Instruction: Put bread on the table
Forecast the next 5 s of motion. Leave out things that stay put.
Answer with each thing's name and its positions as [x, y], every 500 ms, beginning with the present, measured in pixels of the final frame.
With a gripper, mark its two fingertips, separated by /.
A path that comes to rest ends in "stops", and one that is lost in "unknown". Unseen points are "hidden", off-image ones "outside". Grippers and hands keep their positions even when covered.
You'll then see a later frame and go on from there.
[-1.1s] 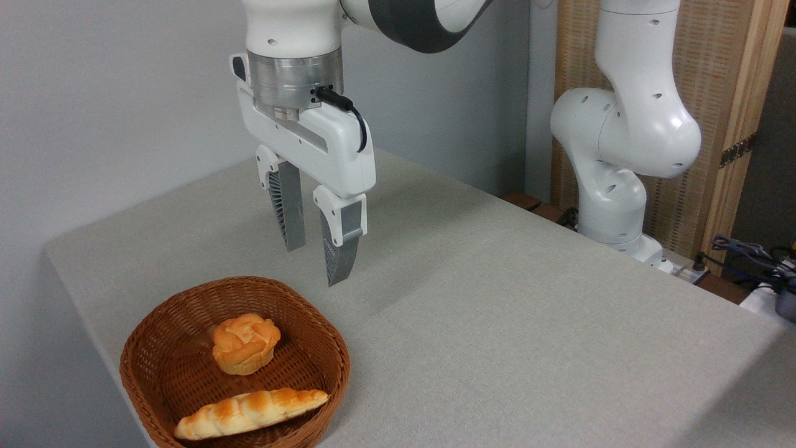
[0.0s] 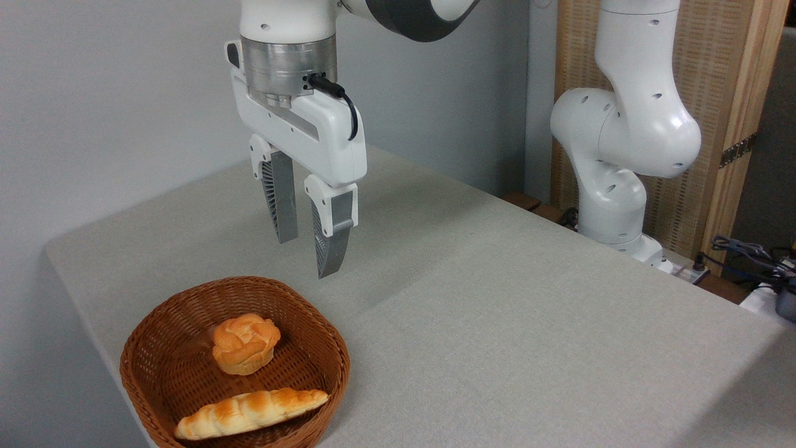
robot gripper: [287, 240]/[328, 275] [287, 240]/[328, 275] [288, 241]/[329, 276] [276, 260]/[314, 296] [255, 290]/[289, 329] [234, 320]/[264, 361] [230, 348]/[254, 389] [238, 372]/[255, 411] [241, 382]/[254, 421] [237, 380]/[247, 420] [241, 389]/[251, 429]

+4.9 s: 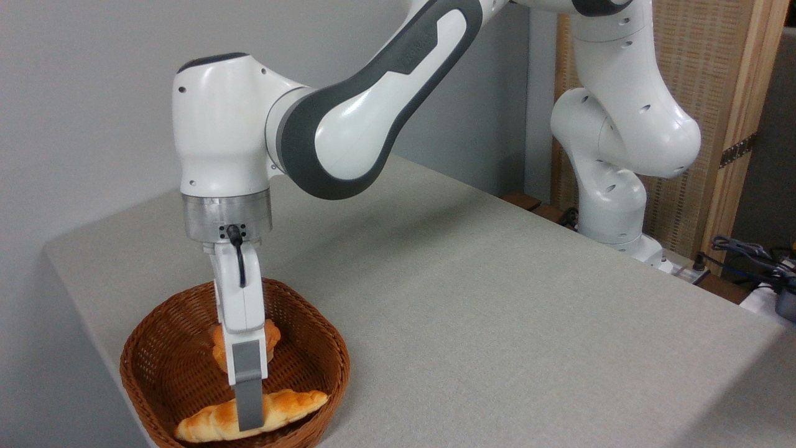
long golden croissant bread: [251, 416] [251, 417] [250, 413] [250, 404] [258, 368] [298, 310] [340, 270] [368, 251] [385, 279] [401, 319] [407, 335]
robot gripper: [241, 388]/[251, 428] [241, 392]/[251, 431] [242, 395]/[248, 420] [245, 391]/[247, 405] [255, 356]/[259, 369] [295, 299]/[302, 311] [334, 261]/[343, 272] [360, 245]/[370, 255] [348, 242]/[367, 260] [327, 242]/[356, 272] [314, 245]/[350, 279]

